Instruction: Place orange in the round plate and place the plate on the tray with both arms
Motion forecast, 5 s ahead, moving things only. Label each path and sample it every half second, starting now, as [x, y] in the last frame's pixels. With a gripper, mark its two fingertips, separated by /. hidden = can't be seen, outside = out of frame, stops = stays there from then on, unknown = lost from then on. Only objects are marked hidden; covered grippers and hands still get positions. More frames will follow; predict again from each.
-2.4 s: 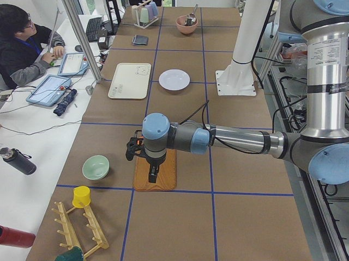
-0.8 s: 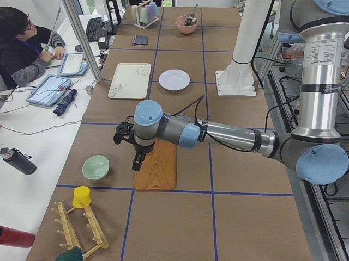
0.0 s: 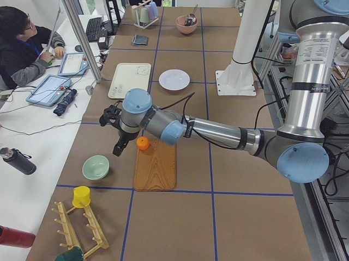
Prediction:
orange: [143, 143] [143, 143] [143, 143] [143, 143] [143, 142] [145, 125] [147, 109] [149, 92] [160, 85] [170, 79] [174, 78]
robot's left gripper: [118, 152]/[129, 137] [122, 138]/[132, 125] [133, 139]/[139, 127] [135, 143]/[141, 131] [139, 147]/[145, 135] [141, 149]/[147, 138] [139, 134]/[143, 125] [147, 100]/[149, 91] [164, 82]/[164, 75] [173, 80]/[173, 74] [175, 83]/[174, 77]
robot's right gripper: outside [163, 3]/outside [162, 18]/[162, 15] [165, 27]/[166, 24] [166, 29]/[166, 25] [166, 29]/[166, 26] [166, 29]/[166, 26] [166, 29]/[168, 27] [166, 32]/[170, 32] [167, 38]/[171, 37] [167, 40]/[172, 40]

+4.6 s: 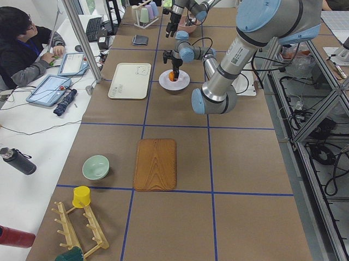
orange: [173, 77] [174, 79] [175, 80] [175, 80] [175, 80] [175, 80] [175, 80] [175, 80] [173, 80] [169, 80] [164, 80]
white round plate: [174, 80] [174, 80] [174, 80] [174, 80] [174, 80] [174, 80] [174, 80] [174, 80] [174, 79] [171, 78] [168, 77]
robot's left gripper: [174, 81]/[173, 75] [175, 83]/[174, 77] [171, 79]/[171, 71] [153, 89]/[156, 80] [129, 122]/[136, 111] [115, 178]/[125, 160] [126, 209]/[135, 187] [127, 210]/[136, 188] [128, 210]/[137, 187] [136, 209]/[142, 187] [143, 203]/[146, 180]
robot's right gripper: [167, 39]/[171, 38] [168, 41]/[172, 40] [168, 43]/[173, 43] [173, 50]/[179, 51] [179, 61]/[185, 62] [181, 66]/[188, 67] [180, 71]/[186, 72] [179, 75]/[184, 76] [179, 76]/[181, 76] [177, 72]/[178, 73] [175, 68]/[175, 69]

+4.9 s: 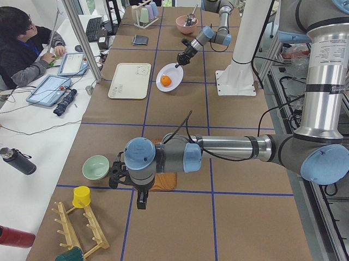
orange: [166, 80] [154, 76] [141, 71] [130, 71] [123, 74] [125, 77] stops
white round plate: [170, 77] [158, 73] [146, 69] [134, 69] [127, 73] [129, 77] stops
robot's left gripper: [143, 203]/[147, 181] [143, 200]/[145, 178] [142, 198]/[144, 176] [142, 195]/[144, 174] [142, 193]/[145, 172] [142, 193]/[145, 172] [143, 193]/[146, 172] stops
robot's right gripper: [175, 69]/[176, 69] [172, 63]/[173, 64] [160, 58]/[160, 58] [140, 64]/[140, 64] [137, 70]/[137, 70] [139, 71]/[144, 74] [149, 68]/[156, 65] [151, 48]/[154, 41] [154, 22]/[153, 16] [165, 6]/[163, 0] [173, 2]/outside

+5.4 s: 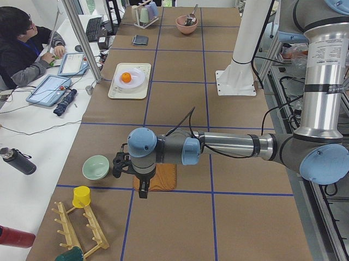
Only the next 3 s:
robot's left gripper: [145, 193]/[148, 173] [146, 194]/[150, 173] [147, 195]/[150, 174] [148, 196]/[151, 175] [151, 198]/[153, 177] stops

